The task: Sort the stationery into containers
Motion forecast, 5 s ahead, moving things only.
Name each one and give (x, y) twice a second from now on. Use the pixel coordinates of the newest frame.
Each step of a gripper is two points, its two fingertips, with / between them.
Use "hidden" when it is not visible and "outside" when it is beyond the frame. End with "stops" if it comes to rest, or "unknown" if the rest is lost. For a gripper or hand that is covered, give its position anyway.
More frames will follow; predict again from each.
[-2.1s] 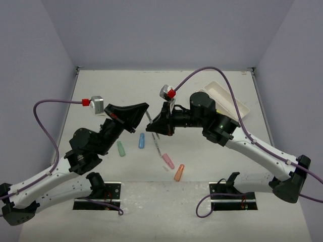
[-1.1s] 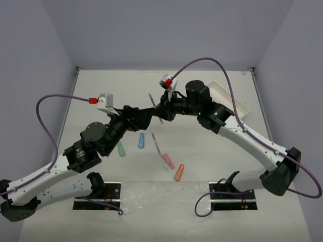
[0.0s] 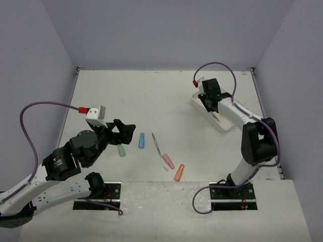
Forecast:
clear pen with purple ink: (156, 145) (156, 145) (156, 145) (156, 145) (154, 145) (188, 115) (207, 118) (210, 123) stops
robot's left gripper: (116, 123)/(135, 125) (111, 125)/(130, 125) (107, 127)/(126, 125) (96, 130)/(115, 127) (96, 131)/(116, 128) (117, 134)/(136, 133) (158, 161)/(170, 160) (165, 165)/(168, 164) (162, 169)/(166, 167) (162, 168)/(166, 166) (165, 169)/(165, 169)
robot's right gripper: (211, 107)/(215, 105) (194, 102)/(199, 100) (153, 134)/(161, 130) (156, 144)/(159, 142) (155, 143)/(156, 143) (172, 108)/(173, 108) (211, 123)/(212, 123) (210, 121)/(211, 121) stops

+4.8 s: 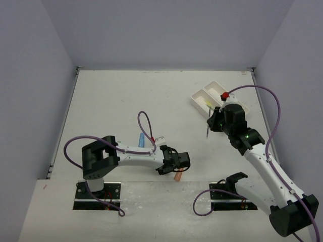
clear pen with purple ink: (208, 123) (202, 125) (183, 136) (167, 145) (165, 147) (167, 145) (167, 143) (165, 137) (162, 134) (160, 135) (160, 137)
robot's left gripper: (163, 169)/(166, 168) (157, 158)/(158, 158) (154, 108)/(154, 108) (162, 123)/(162, 123) (164, 124)/(164, 124) (165, 124)/(165, 124) (165, 124)/(165, 124) (165, 123)/(165, 123) (163, 124)/(164, 126) (164, 127)/(164, 128) (161, 118)/(165, 128)
robot's right gripper: (209, 120)/(209, 121) (203, 122)/(204, 122) (169, 143)/(169, 142) (166, 144)/(166, 144) (165, 146)/(165, 145) (166, 144)/(167, 144) (167, 142)/(167, 142) (165, 135)/(165, 135) (161, 134)/(161, 133) (155, 137)/(156, 135) (153, 138)/(154, 138)

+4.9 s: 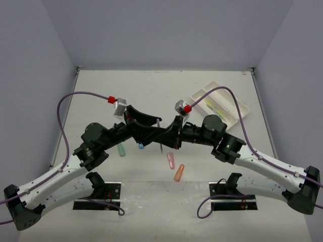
clear pen with purple ink: (159, 137) (160, 138) (161, 136) (160, 127) (169, 119) (201, 105) (211, 107) stops
small clear pen cap: (158, 123) hidden hidden hidden hidden hidden hidden hidden (205, 102) stops
robot's left gripper: (161, 119)/(165, 129) (159, 115)/(163, 120) (164, 120)/(164, 120) (155, 109)/(155, 109) (151, 109)/(164, 114) (124, 108)/(143, 107) (124, 126)/(143, 126) (124, 129)/(143, 129) (114, 128)/(133, 125) (106, 128)/(126, 127) (107, 129)/(127, 128)
robot's right gripper: (153, 138)/(153, 137) (154, 140)/(154, 139) (155, 137)/(155, 136) (151, 125)/(151, 124) (157, 120)/(157, 119) (197, 101)/(198, 100) (210, 101)/(211, 100) (207, 105)/(211, 103) (164, 133)/(176, 131) (165, 156)/(174, 155) (168, 159)/(172, 159)

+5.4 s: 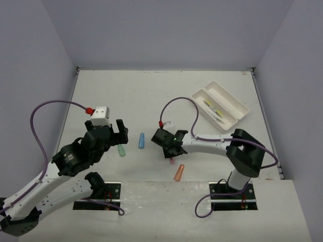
pink correction tape: (171, 156) hidden hidden hidden hidden hidden (221, 100) stops
green correction tape: (121, 149) (121, 149) (121, 149) (121, 149) (121, 149) (121, 149) hidden hidden (137, 140) (141, 138) (145, 135)
robot's left gripper: (107, 129)/(127, 129) (105, 129)/(125, 129) (107, 130)/(126, 130) (108, 130)/(127, 130) (110, 132)/(130, 130) (111, 145)/(125, 140) (115, 151)/(123, 149) (121, 149)/(124, 148) (142, 136)/(145, 137) (147, 136)/(149, 138) (146, 135)/(148, 137)
robot's right gripper: (169, 154)/(172, 153) (200, 93)/(204, 92) (221, 92)/(224, 90) (220, 96)/(226, 92) (212, 83)/(225, 82) (190, 112)/(207, 108) (190, 114)/(206, 109) (188, 114)/(204, 108) (157, 133)/(166, 127) (140, 131)/(150, 128) (143, 133)/(145, 132)

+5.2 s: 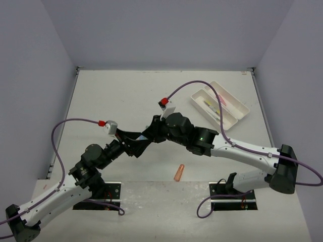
green correction tape: (147, 134) hidden hidden hidden (228, 105) hidden hidden (230, 106) stops
blue correction tape: (141, 141) (141, 141) (141, 141) (141, 141) (141, 141) hidden hidden hidden (152, 138) (156, 134) (166, 124)
robot's left gripper: (141, 133)/(150, 140) (141, 142)/(153, 145) (143, 147)/(154, 150) (142, 149)/(154, 153) (131, 141)/(148, 140) (135, 143)/(142, 142) (136, 140)/(146, 140) (141, 138)/(145, 139) (146, 143)/(149, 143) (157, 137)/(159, 138) (157, 135)/(159, 137)
robot's right gripper: (143, 133)/(145, 132) (192, 97)/(194, 97) (225, 93)/(227, 92) (222, 98)/(228, 96) (200, 88)/(211, 86) (193, 117)/(202, 117) (190, 118)/(198, 117) (188, 120)/(197, 118) (171, 127)/(179, 125) (154, 127)/(162, 126) (156, 131)/(157, 131)

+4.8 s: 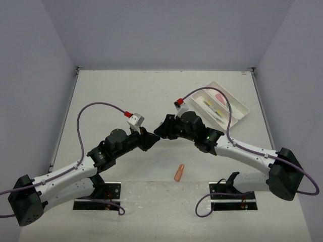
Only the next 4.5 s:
blue correction tape: (159, 130) (181, 112) (193, 103) hidden (225, 103) hidden hidden hidden (227, 103) (227, 103)
robot's left gripper: (157, 136)/(159, 137) (150, 134)/(163, 142) (144, 142)/(158, 148) (143, 141)/(157, 147) (141, 143)/(155, 148) (146, 148)/(163, 152) (168, 164)/(182, 169) (172, 171)/(182, 175) (177, 172)/(181, 174) (159, 147)/(163, 148)
robot's right gripper: (155, 131)/(159, 131) (164, 124)/(165, 124) (206, 95)/(208, 95) (221, 95)/(223, 94) (221, 95)/(226, 92) (217, 93)/(237, 90) (217, 107)/(236, 111) (216, 109)/(235, 113) (216, 109)/(234, 113) (198, 109)/(212, 111)

